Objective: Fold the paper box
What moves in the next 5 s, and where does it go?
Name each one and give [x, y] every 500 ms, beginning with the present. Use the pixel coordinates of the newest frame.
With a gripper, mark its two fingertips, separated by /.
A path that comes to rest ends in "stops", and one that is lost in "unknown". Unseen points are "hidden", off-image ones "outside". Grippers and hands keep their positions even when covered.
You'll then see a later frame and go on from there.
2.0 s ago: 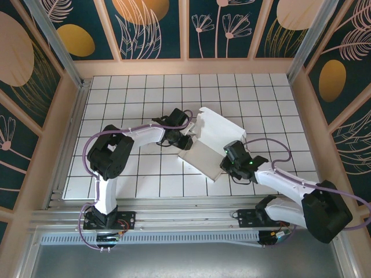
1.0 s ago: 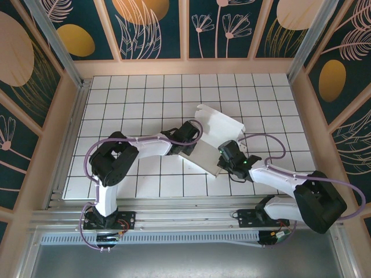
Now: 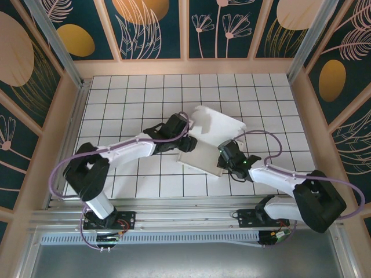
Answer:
white paper box: [209, 141] [199, 137] [199, 137] [199, 137] [199, 137] [196, 135] [190, 138] [186, 145] [184, 153] [182, 158] [182, 159]
robot's left gripper: [184, 138]/[193, 142] [166, 128]/[177, 129] [169, 123]/[178, 124] [171, 125]/[180, 126] [173, 129]/[178, 130] [175, 130]/[177, 130] [167, 128]/[168, 128] [165, 140]/[165, 140] [165, 146]/[167, 147] [159, 145]/[164, 147] [144, 136]/[153, 137]
robot's right gripper: [224, 159]/[225, 159] [212, 141]/[220, 140] [230, 120]/[237, 120] [220, 128]/[225, 128] [221, 127]/[224, 128] [219, 129]/[220, 129] [213, 129]/[213, 129] [210, 140]/[210, 140] [210, 149]/[210, 149] [207, 153]/[207, 153] [207, 153]/[208, 153]

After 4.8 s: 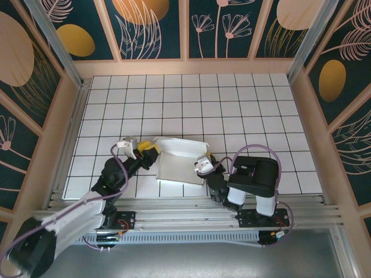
robot's left gripper: [150, 142]/[157, 145] [155, 129]/[167, 134] [167, 131]/[175, 153] [176, 117]/[182, 139] [177, 134]/[180, 146] [176, 143]/[179, 152] [176, 142]/[179, 152] [176, 139]/[180, 151] [176, 138]/[180, 151] [153, 125]/[170, 139] [133, 157]/[148, 157]

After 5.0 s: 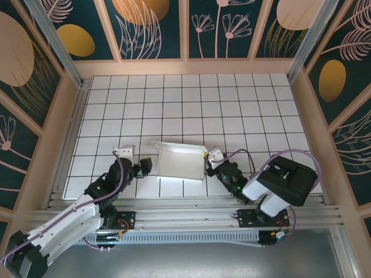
white paper box: [181, 160] [181, 160] [181, 160] [182, 160] [182, 158] [182, 161] [183, 166] [184, 173] [182, 176] stops
robot's left gripper: [133, 158]/[148, 158] [144, 149]/[159, 153] [152, 147]/[162, 151] [159, 148]/[162, 149] [161, 148]/[162, 148] [161, 151]/[162, 151] [160, 158]/[160, 158] [159, 162]/[159, 162] [159, 161]/[159, 161] [162, 159]/[162, 159] [163, 160]/[163, 160]
robot's right gripper: [207, 152]/[207, 152] [207, 152]/[207, 152] [207, 152]/[207, 152] [206, 150]/[206, 150] [203, 150]/[203, 150] [203, 153]/[203, 153] [203, 156]/[203, 156] [204, 164]/[209, 161] [207, 166]/[214, 162] [205, 172]/[209, 169] [207, 172]/[209, 170]

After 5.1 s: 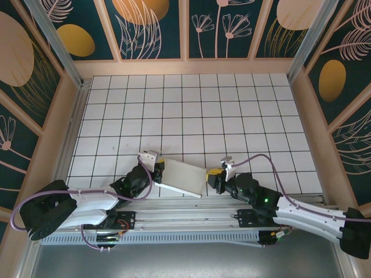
white paper box: [181, 177] [183, 177] [184, 177] [184, 179] [184, 180] [184, 180] [183, 179] [183, 179] [188, 178] [193, 173] [194, 160]
robot's left gripper: [163, 160]/[163, 160] [164, 160]/[164, 160] [164, 160]/[164, 160] [166, 160]/[166, 160] [158, 161]/[168, 166] [153, 158]/[163, 163] [142, 162]/[149, 161] [152, 164]/[161, 163] [163, 169]/[168, 169] [167, 166]/[173, 165] [169, 162]/[176, 161]
robot's right gripper: [207, 173]/[209, 172] [208, 175]/[209, 174] [200, 152]/[201, 152] [192, 158]/[193, 158] [191, 166]/[191, 166] [192, 166]/[192, 166] [190, 173]/[191, 173] [192, 170]/[193, 169] [197, 184]/[209, 190] [204, 182]/[213, 185] [210, 165]/[218, 167]

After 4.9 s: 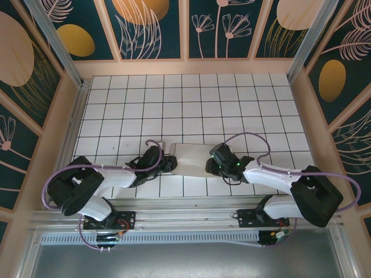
white paper box: [194, 160] [195, 158] [196, 156] [197, 155] [197, 154] [198, 153] [198, 153] [199, 151] [200, 149] [196, 149] [195, 149]
robot's left gripper: [169, 162]/[176, 161] [168, 155]/[178, 154] [173, 153]/[181, 152] [174, 156]/[181, 155] [173, 156]/[181, 155] [177, 155]/[184, 154] [179, 153]/[183, 153] [179, 152]/[180, 152] [181, 150]/[182, 150] [176, 152]/[181, 152] [173, 145]/[181, 145]
robot's right gripper: [210, 166]/[218, 168] [211, 161]/[220, 163] [211, 160]/[220, 162] [211, 160]/[220, 162] [210, 160]/[219, 162] [211, 160]/[220, 162] [212, 160]/[221, 162] [212, 158]/[220, 160] [213, 157]/[220, 159] [210, 156]/[217, 158] [209, 155]/[216, 157]

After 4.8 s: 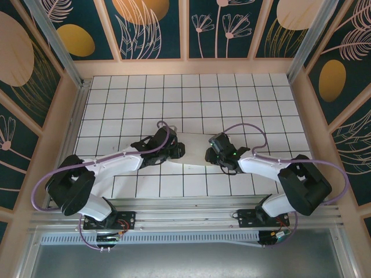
white paper box: [195, 149] [194, 148] [196, 147] [198, 146] [200, 145] [200, 143] [201, 142] [203, 139] [205, 136] [206, 134] [194, 126]
robot's left gripper: [175, 149]/[182, 149] [171, 143]/[179, 142] [176, 143]/[180, 142] [173, 139]/[181, 139] [176, 138]/[184, 137] [172, 135]/[182, 133] [171, 141]/[181, 138] [176, 146]/[184, 140] [187, 141]/[190, 136] [190, 138]/[191, 136] [181, 131]/[183, 128]
robot's right gripper: [209, 155]/[217, 157] [208, 155]/[216, 156] [209, 153]/[217, 154] [216, 141]/[227, 143] [214, 142]/[222, 144] [215, 141]/[219, 143] [219, 140]/[222, 141] [223, 137]/[224, 138] [223, 137]/[225, 138] [222, 137]/[226, 139] [206, 129]/[221, 122]

